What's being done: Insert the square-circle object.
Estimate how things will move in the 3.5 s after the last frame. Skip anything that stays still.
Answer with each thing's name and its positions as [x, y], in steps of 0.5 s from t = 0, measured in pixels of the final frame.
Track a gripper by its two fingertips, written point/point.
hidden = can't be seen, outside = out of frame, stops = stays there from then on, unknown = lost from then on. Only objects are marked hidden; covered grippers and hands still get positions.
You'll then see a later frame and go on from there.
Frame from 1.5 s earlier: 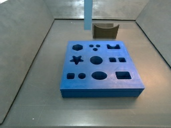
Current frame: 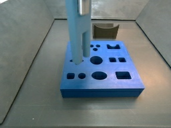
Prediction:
light blue square-circle peg: [79, 28] [77, 38] [75, 44] [73, 50] [73, 54] [77, 58] [76, 64] [76, 68]
robot gripper: [84, 14]/[75, 11] [79, 31]/[75, 26] [75, 39]/[73, 33] [70, 45]/[71, 39] [69, 50]/[72, 44] [74, 54]/[76, 48] [74, 61]/[76, 55] [73, 65]/[75, 60]

